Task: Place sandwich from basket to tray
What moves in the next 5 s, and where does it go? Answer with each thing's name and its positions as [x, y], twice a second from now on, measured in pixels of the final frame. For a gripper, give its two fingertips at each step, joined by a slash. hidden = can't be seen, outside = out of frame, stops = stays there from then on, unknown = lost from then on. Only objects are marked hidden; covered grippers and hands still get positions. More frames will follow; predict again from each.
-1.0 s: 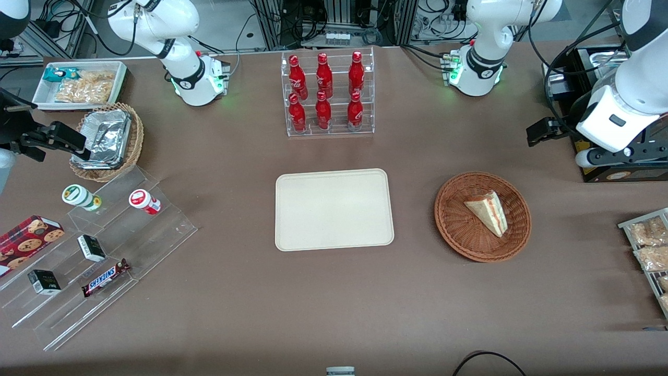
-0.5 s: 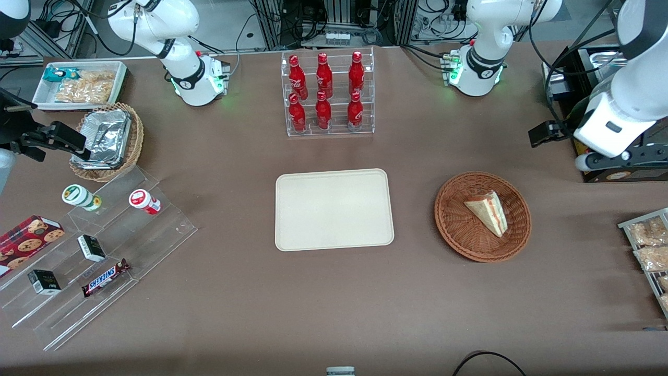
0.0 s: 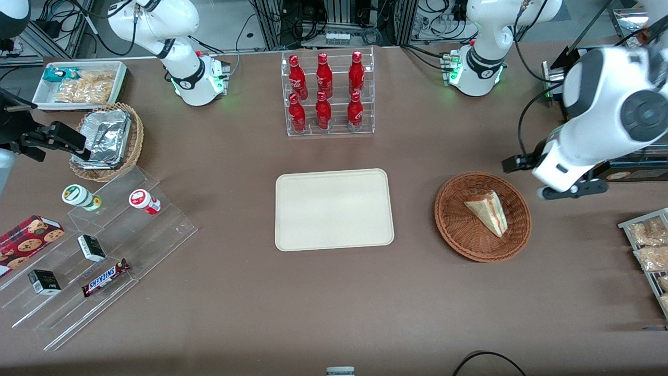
triangular sandwich: [488, 212] [488, 212] [488, 213] [489, 214] [489, 215] [489, 216] [483, 211] [446, 211] [399, 211] [358, 211] [339, 210]
gripper: [508, 169]/[544, 164] [492, 191]/[522, 185] [491, 209]/[510, 190] [485, 210]/[502, 190] [479, 210]/[494, 192] [483, 206]/[488, 201] [485, 198]/[489, 196] [448, 195]/[453, 193] [398, 195]/[403, 194] [352, 196]/[357, 195] [333, 192]/[337, 191]

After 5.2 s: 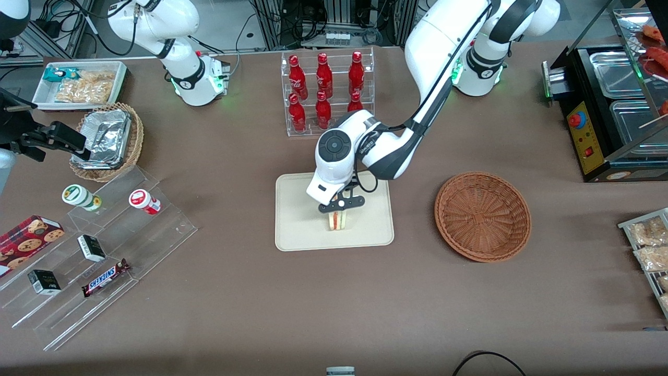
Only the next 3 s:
gripper: [334, 195]/[338, 194] [330, 199]/[337, 197] [320, 198]/[346, 192] [366, 200]/[395, 188] [417, 203]/[448, 194] [465, 189]/[499, 182] [501, 156]/[539, 154]

